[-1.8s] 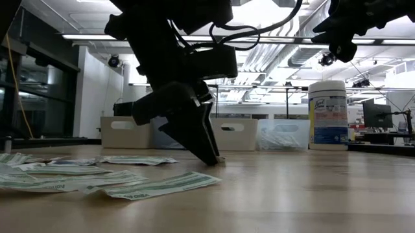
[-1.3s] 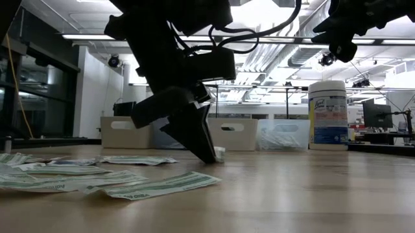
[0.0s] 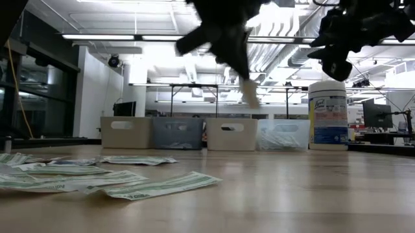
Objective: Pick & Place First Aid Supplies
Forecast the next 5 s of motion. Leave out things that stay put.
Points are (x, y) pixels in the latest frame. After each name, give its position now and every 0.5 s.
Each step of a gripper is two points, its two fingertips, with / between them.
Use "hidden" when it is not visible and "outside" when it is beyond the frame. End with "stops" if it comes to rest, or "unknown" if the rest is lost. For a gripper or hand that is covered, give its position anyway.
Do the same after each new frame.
wrapped adhesive bandage: (249, 92) (262, 57) (274, 28) (284, 19) (285, 18) (286, 18) (288, 19) (281, 32) (274, 41) (270, 53) (277, 78)
robot's left gripper: (248, 77)/(248, 77) (267, 20)/(267, 20) (265, 20)/(265, 20) (275, 8)/(275, 8) (276, 6)/(276, 6) (276, 7)/(276, 7) (275, 7)/(275, 7) (265, 10)/(259, 18) (216, 18)/(212, 25) (203, 30)/(200, 35) (216, 51)/(216, 54)
robot's right gripper: (309, 47)/(308, 56) (309, 51)/(304, 54) (299, 21)/(293, 39) (298, 19)/(289, 42) (297, 11)/(285, 35) (291, 20)/(286, 30) (290, 23)/(290, 24) (287, 27)/(287, 27) (284, 41)/(284, 41) (275, 47)/(275, 47) (282, 71)/(282, 71)

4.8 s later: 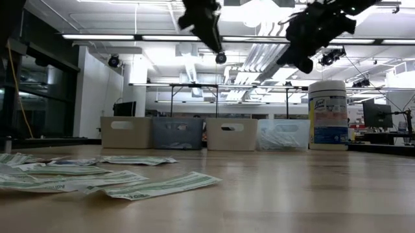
wrapped adhesive bandage: (270, 70) (282, 90) (282, 106) (277, 113) (279, 119) (283, 130) (283, 132) stops
robot's left gripper: (218, 50)/(216, 53) (190, 49)/(192, 51) (154, 51)/(156, 52) (146, 50)/(146, 50) (147, 49)/(146, 49) (147, 48)/(146, 48) (143, 56)/(140, 55) (135, 67)/(130, 65) (93, 91)/(82, 88) (44, 118)/(20, 117) (36, 151)/(8, 151)
robot's right gripper: (276, 62)/(276, 62) (285, 81)/(285, 81) (284, 98)/(284, 98) (279, 106)/(279, 106) (280, 115)/(280, 115) (279, 113)/(280, 116) (277, 96)/(278, 100) (276, 79)/(276, 85) (287, 80)/(287, 86) (292, 68)/(289, 76) (290, 64)/(286, 72)

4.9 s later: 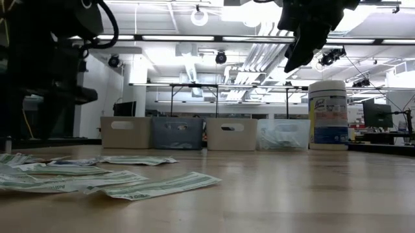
wrapped adhesive bandage: (19, 158) (21, 157) (29, 155) (85, 115) (142, 74) (196, 30) (210, 9) (211, 8) (211, 10) (227, 32) (253, 67)
robot's left gripper: (40, 145)/(13, 146) (28, 168)/outside (10, 176)/(3, 177) (1, 159)/(1, 159) (120, 87)/(120, 87) (190, 26)/(190, 26) (200, 8)/(200, 8) (200, 7)/(200, 7) (200, 7)/(201, 7) (187, 5)/(192, 9) (156, 4)/(159, 8)
robot's right gripper: (290, 64)/(286, 72) (289, 64)/(285, 72) (289, 64)/(284, 72) (288, 64)/(284, 71) (277, 56)/(274, 65) (251, 25)/(249, 35) (227, 2)/(229, 11) (217, 5)/(220, 13) (219, 9)/(219, 9) (230, 31)/(230, 31) (257, 66)/(257, 66)

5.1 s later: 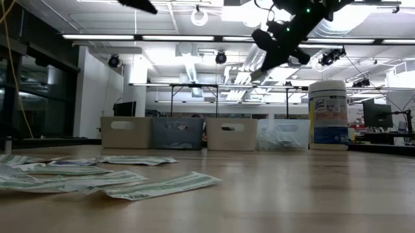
wrapped adhesive bandage: (258, 74) (269, 97) (272, 111) (274, 114) (278, 121) (278, 131) stops
robot's left gripper: (154, 9)/(156, 13) (144, 32)/(146, 34) (141, 33)/(143, 35) (140, 34)/(142, 36) (140, 34)/(143, 36) (138, 39)/(141, 40) (142, 56)/(140, 56) (137, 91)/(128, 86) (71, 106)/(59, 97) (0, 136)/outside outside
robot's right gripper: (261, 70)/(261, 70) (272, 96)/(272, 96) (277, 108)/(277, 108) (277, 109)/(277, 110) (277, 111)/(284, 116) (285, 103)/(293, 108) (287, 84)/(294, 89) (282, 79)/(286, 85) (281, 71)/(284, 79) (282, 67)/(283, 75) (282, 67)/(283, 75)

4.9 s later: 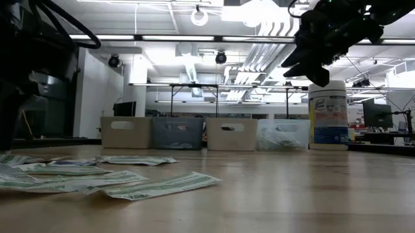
wrapped adhesive bandage: (8, 160) (6, 157) (5, 157) (5, 148) (47, 122) (150, 70) (214, 43) (227, 30) (230, 29) (233, 28) (237, 28)
robot's left gripper: outside outside outside outside (33, 121)/(33, 121) (169, 48)/(169, 48) (206, 46)/(206, 46) (223, 31)/(223, 31) (223, 32)/(223, 32) (225, 30)/(225, 30) (229, 29)/(229, 29)
robot's right gripper: (282, 67)/(283, 75) (283, 68)/(284, 76) (283, 66)/(285, 75) (284, 66)/(285, 74) (284, 66)/(284, 74) (282, 60)/(282, 69) (266, 27)/(264, 34) (259, 22)/(260, 28) (241, 29)/(245, 34) (240, 25)/(246, 33) (242, 31)/(246, 35)

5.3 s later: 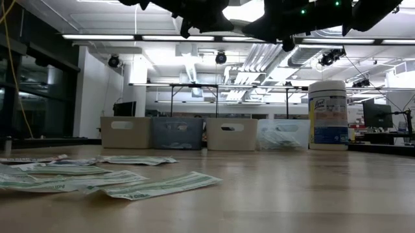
wrapped adhesive bandage: (239, 27) (240, 28) (247, 41) (268, 80) (272, 106) (269, 117) (269, 125) (269, 128) stops
robot's left gripper: (231, 27)/(231, 27) (231, 27)/(232, 27) (224, 30)/(231, 28) (207, 29)/(213, 28) (201, 31)/(207, 31) (201, 32)/(208, 32) (201, 35)/(207, 35) (196, 34)/(202, 35) (177, 45)/(181, 45) (153, 66)/(154, 65) (105, 83)/(102, 82)
robot's right gripper: (242, 31)/(244, 34) (242, 32)/(242, 32) (246, 42)/(246, 42) (273, 85)/(273, 85) (276, 102)/(276, 102) (274, 115)/(274, 115) (268, 110)/(274, 117) (274, 103)/(284, 110) (278, 88)/(288, 95) stops

